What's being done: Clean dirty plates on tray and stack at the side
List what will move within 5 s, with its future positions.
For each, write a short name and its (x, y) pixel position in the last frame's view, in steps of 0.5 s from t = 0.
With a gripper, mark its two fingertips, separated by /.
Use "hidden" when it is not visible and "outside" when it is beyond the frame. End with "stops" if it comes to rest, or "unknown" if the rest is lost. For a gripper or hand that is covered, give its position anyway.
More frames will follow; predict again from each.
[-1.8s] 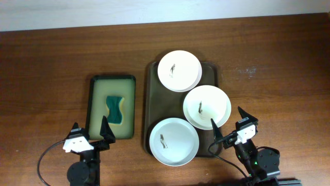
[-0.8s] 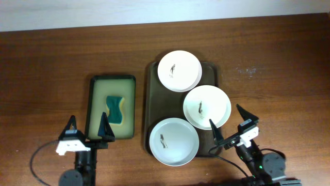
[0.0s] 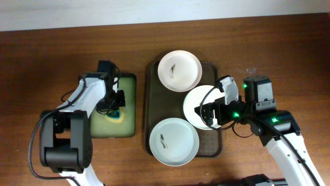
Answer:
green and yellow sponge: (115, 112) (115, 113) (152, 92) (176, 101) (200, 110) (191, 102) (188, 109) (168, 94) (142, 100) (114, 107) (114, 107)
pale pink plate: (179, 71) (179, 71) (179, 71) (179, 69) (178, 68) (178, 66) (177, 65) (166, 61) stops
cream white plate: (207, 107) (207, 107) (207, 107) (205, 106) (203, 105) (203, 103) (195, 104) (184, 100) (185, 91) (187, 82) (217, 87)
pale blue plate: (174, 142) (174, 142) (175, 141) (174, 142) (172, 144) (175, 143) (171, 144) (164, 141) (162, 142) stops
large dark tray: (183, 108) (183, 108) (183, 108) (184, 109) (184, 109) (186, 109) (185, 108) (176, 104) stops
robot's left gripper: (117, 109)/(117, 109) (118, 110)/(118, 110) (148, 86)/(148, 86) (211, 104)/(211, 104) (205, 103)/(205, 103) (196, 96)/(196, 96) (195, 105)/(195, 105) (177, 91)/(177, 91) (114, 102)/(114, 102) (94, 94)/(121, 88) (94, 94)/(121, 88)
robot's right gripper: (196, 110)/(214, 102) (206, 117)/(218, 115) (207, 116)/(217, 116) (228, 102)/(234, 104) (222, 105)/(222, 105) (222, 105)/(222, 106) (219, 105)/(220, 105) (203, 99)/(209, 99) (206, 101)/(206, 101) (211, 84)/(211, 83) (205, 88)/(205, 88)

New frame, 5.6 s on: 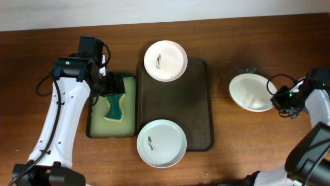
green and yellow sponge: (114, 107) (114, 107) (114, 107) (136, 103) (157, 99) (163, 102) (170, 110) (143, 102) (110, 112) (114, 110) (114, 110)
cream white plate: (253, 92) (251, 96) (249, 99) stops
pale blue plate: (161, 143) (169, 125) (177, 107) (177, 108) (176, 108) (176, 108) (177, 109) (177, 109) (178, 107) (180, 95) (193, 96)
robot's left gripper: (94, 94)/(121, 89) (94, 94)/(121, 89) (94, 94)/(121, 89) (116, 105)/(117, 105) (130, 92)/(130, 92) (176, 105)/(176, 105) (183, 104)/(183, 104) (156, 107)/(156, 107) (108, 108)/(112, 106) (90, 103)/(116, 94) (90, 103)/(116, 94)
robot's right gripper: (272, 105)/(272, 105) (187, 140)/(196, 135) (198, 104)/(201, 104) (196, 99)/(213, 98) (202, 106)/(209, 106) (197, 107)/(197, 107) (198, 107)/(198, 107) (197, 107)/(197, 107) (208, 99)/(208, 99) (199, 93)/(199, 93) (201, 92)/(201, 92)

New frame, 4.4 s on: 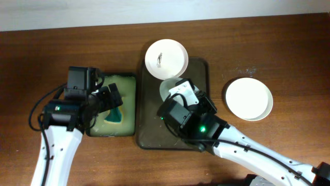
green and yellow sponge: (114, 110) (114, 110) (114, 110) (114, 110) (114, 110) (114, 110) (115, 111) (115, 111) (150, 105) (176, 112) (179, 110)
pale pink plate: (167, 59) (167, 59) (167, 59) (165, 63) (164, 67) (180, 94) (177, 111) (177, 111) (177, 111) (178, 112) (181, 110)
pale blue plate: (178, 95) (191, 95) (221, 88) (237, 93) (253, 98) (252, 98) (254, 98) (255, 98) (254, 98) (254, 98) (250, 99)
robot's left gripper: (91, 103)/(117, 94) (90, 103)/(116, 94) (90, 103)/(116, 94) (90, 103)/(116, 94) (90, 103)/(116, 94) (90, 103)/(116, 94) (113, 110)/(119, 108) (113, 107)/(117, 106) (139, 93)/(139, 93) (179, 107)/(179, 107) (186, 106)/(186, 106)
robot's right gripper: (202, 92)/(202, 92) (201, 92)/(201, 92) (246, 92)/(246, 92) (239, 80)/(251, 84) (183, 61)/(184, 61) (199, 108)/(199, 108) (201, 100)/(214, 99) (205, 106)/(218, 107) (196, 110)/(201, 109) (198, 108)/(198, 108) (201, 107)/(201, 107)

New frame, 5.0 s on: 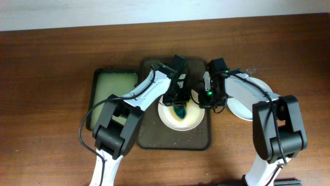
green and yellow sponge: (179, 110) (134, 98) (115, 101) (114, 106) stops
pale pink plate: (181, 110) (179, 109) (182, 104) (179, 99) (187, 91) (210, 85) (250, 99) stops
robot's left gripper: (186, 106)/(186, 106) (156, 98)/(156, 98) (105, 97)/(120, 94) (96, 94)/(122, 88) (96, 94)/(122, 88) (96, 94)/(122, 88) (96, 94)/(122, 88) (96, 94)/(122, 88) (96, 94)/(122, 88) (95, 92)/(123, 87) (68, 125)/(93, 114)
robot's right gripper: (201, 107)/(201, 107) (199, 107)/(199, 107) (200, 106)/(200, 106) (197, 96)/(197, 96) (195, 94)/(195, 94) (259, 80)/(259, 80) (235, 90)/(249, 94) (208, 100)/(235, 91) (228, 110)/(254, 107) (226, 112)/(252, 109) (226, 112)/(252, 109)

